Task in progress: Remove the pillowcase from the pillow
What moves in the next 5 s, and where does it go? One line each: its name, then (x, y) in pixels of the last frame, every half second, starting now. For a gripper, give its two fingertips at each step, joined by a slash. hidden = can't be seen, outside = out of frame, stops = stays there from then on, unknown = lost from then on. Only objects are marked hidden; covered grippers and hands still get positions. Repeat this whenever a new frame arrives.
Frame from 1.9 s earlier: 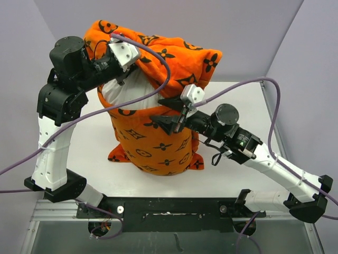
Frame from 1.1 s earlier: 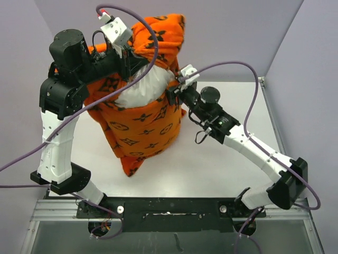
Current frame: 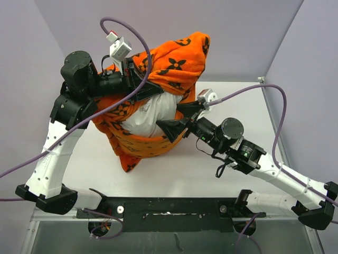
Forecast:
orange patterned pillowcase: (150, 102) (148, 98) (143, 97) (144, 104) (148, 115) (143, 101) (147, 99) (154, 104) stops
white pillow: (149, 107) (148, 104) (143, 102) (141, 109) (142, 120) (141, 105) (146, 103) (149, 110) stops
robot's left gripper: (164, 88)/(164, 89) (164, 85)/(165, 86) (161, 82)/(162, 82) (159, 81)/(159, 82) (163, 90)/(164, 91) (150, 54)/(150, 55) (156, 70)/(156, 71) (168, 92)/(168, 93) (167, 96)/(167, 97) (166, 95)/(166, 96) (165, 94)/(166, 94)
robot's right gripper: (157, 120)/(174, 105) (144, 104)/(165, 91) (149, 89)/(151, 88) (134, 122)/(137, 119) (135, 151)/(138, 148) (161, 203)/(162, 201) (161, 166)/(178, 145) (155, 109)/(178, 89) (158, 130)/(168, 100) (152, 154)/(155, 122) (159, 126)/(164, 97)

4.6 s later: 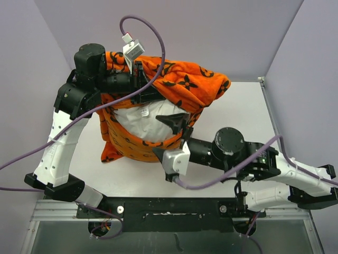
orange patterned pillowcase: (155, 106) (155, 105) (154, 107) (150, 111) (149, 121) (153, 135) (160, 132) (159, 128) (158, 127) (154, 129) (150, 127)
white pillow: (151, 113) (150, 112) (148, 113) (143, 120) (139, 131) (147, 144) (156, 143) (155, 138) (156, 137) (151, 140) (146, 137)
robot's left gripper: (166, 95)/(166, 96) (165, 94)/(166, 94) (165, 96)/(166, 96) (165, 96)/(165, 97) (163, 105)/(164, 105) (171, 128)/(172, 129) (180, 126)/(180, 126) (180, 120)/(180, 121) (179, 119)/(179, 120) (176, 120)/(176, 121) (181, 128)/(181, 128)
robot's right gripper: (152, 146)/(155, 115) (162, 125)/(166, 96) (155, 111)/(155, 109) (137, 136)/(138, 133) (127, 160)/(128, 157) (147, 180)/(148, 177) (168, 195)/(174, 174) (172, 172)/(180, 142) (172, 148)/(175, 127) (164, 144)/(165, 141) (144, 152)/(144, 149)

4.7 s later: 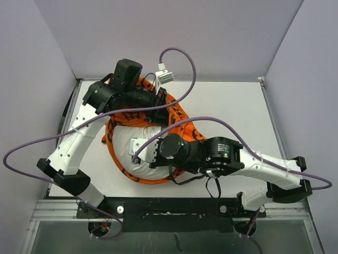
orange patterned pillowcase: (152, 130) (149, 124) (146, 118) (144, 113) (144, 111) (141, 111) (138, 110) (135, 108) (132, 105) (128, 106) (130, 103)
white pillow: (148, 141) (144, 133) (140, 126) (138, 121) (137, 118) (134, 117) (132, 116) (131, 114) (130, 111) (127, 113) (130, 111)
robot's left gripper: (177, 124)/(177, 124) (181, 126)/(181, 126) (165, 117)/(165, 118) (154, 86)/(155, 86) (155, 90)/(155, 90) (147, 89)/(148, 90) (147, 89)/(147, 89) (131, 78)/(141, 95) (110, 89)/(120, 117) (139, 103)/(140, 129) (139, 112)/(139, 113)
robot's right gripper: (152, 149)/(153, 146) (133, 159)/(133, 156) (126, 163)/(126, 160) (158, 173)/(170, 145) (178, 100)/(202, 86) (185, 105)/(193, 103) (179, 112)/(180, 104) (172, 105)/(173, 104) (165, 97)/(166, 96) (161, 99)/(162, 99) (169, 94)/(170, 93)

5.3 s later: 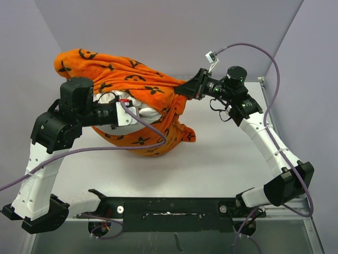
orange patterned pillowcase: (131, 101) (134, 102) (136, 101) (139, 97) (139, 94) (136, 97) (134, 98) (137, 97) (144, 96) (141, 98) (139, 99)
white pillow: (133, 108) (137, 108) (139, 108) (141, 104) (142, 100) (139, 102) (137, 104) (141, 102) (148, 100) (146, 104) (143, 108)
robot's left gripper: (142, 112)/(142, 113) (142, 121)/(142, 123) (140, 123)/(140, 124) (144, 112)/(144, 113) (145, 103)/(146, 104) (145, 106)/(146, 107) (146, 109)/(146, 111) (134, 82)/(142, 107) (57, 52)/(78, 63) (80, 54)/(85, 56) (93, 51)/(94, 52)
robot's right gripper: (176, 89)/(177, 89) (182, 90)/(183, 90) (184, 101)/(186, 101) (188, 105)/(192, 105) (197, 76)/(214, 57) (147, 124)/(150, 94) (155, 113)/(165, 85) (148, 105)/(149, 99) (176, 104)/(178, 101) (174, 108)/(175, 105) (165, 116)/(166, 113)

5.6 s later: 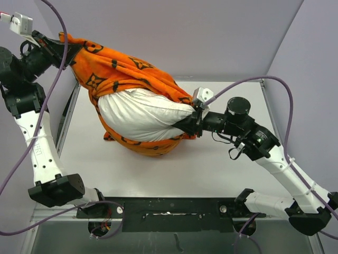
orange patterned pillowcase: (136, 98) (139, 99) (145, 102) (146, 104) (144, 104) (144, 103) (146, 100) (147, 98) (145, 99) (139, 100) (134, 98)
white pillow: (144, 111) (151, 113) (156, 113) (154, 113) (151, 110) (150, 108) (151, 103) (150, 100) (149, 102) (142, 102) (131, 95)
robot's left gripper: (77, 43)/(78, 43) (72, 39)/(73, 40) (82, 45)/(83, 46) (85, 58)/(96, 61) (69, 46)/(91, 61) (115, 66)/(128, 89) (112, 57)/(122, 69) (109, 45)/(116, 51) (102, 45)/(104, 46) (94, 52)/(95, 53) (84, 52)/(85, 51)
robot's right gripper: (173, 123)/(174, 120) (184, 127)/(185, 124) (191, 130)/(192, 127) (194, 131)/(195, 128) (182, 117)/(183, 114) (182, 118)/(183, 115) (181, 115)/(183, 112) (180, 114)/(181, 112) (183, 122)/(184, 119) (192, 138)/(193, 135) (194, 140)/(200, 122)

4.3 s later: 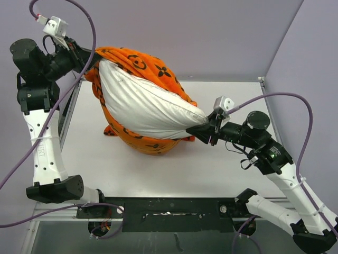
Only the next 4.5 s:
orange patterned pillowcase: (141, 101) (136, 99) (150, 99) (151, 101) (151, 101) (147, 102) (145, 105) (145, 108) (145, 110) (145, 112)
white pillow: (146, 105) (135, 97) (152, 102) (158, 108) (158, 108) (152, 113) (149, 116) (152, 109) (156, 101) (160, 94)
robot's left gripper: (97, 52)/(98, 52) (66, 51)/(66, 51) (128, 58)/(128, 58) (136, 64)/(137, 64) (136, 70)/(137, 71) (130, 73)/(130, 74) (115, 67)/(116, 68) (109, 56)/(110, 56) (113, 76)/(118, 79) (78, 72)/(92, 79)
robot's right gripper: (188, 130)/(189, 127) (198, 157)/(201, 147) (167, 101)/(177, 76) (135, 114)/(147, 90) (137, 110)/(151, 85) (139, 112)/(140, 109) (137, 121)/(139, 118) (146, 142)/(147, 139) (156, 124)/(157, 121) (169, 89)/(171, 87)

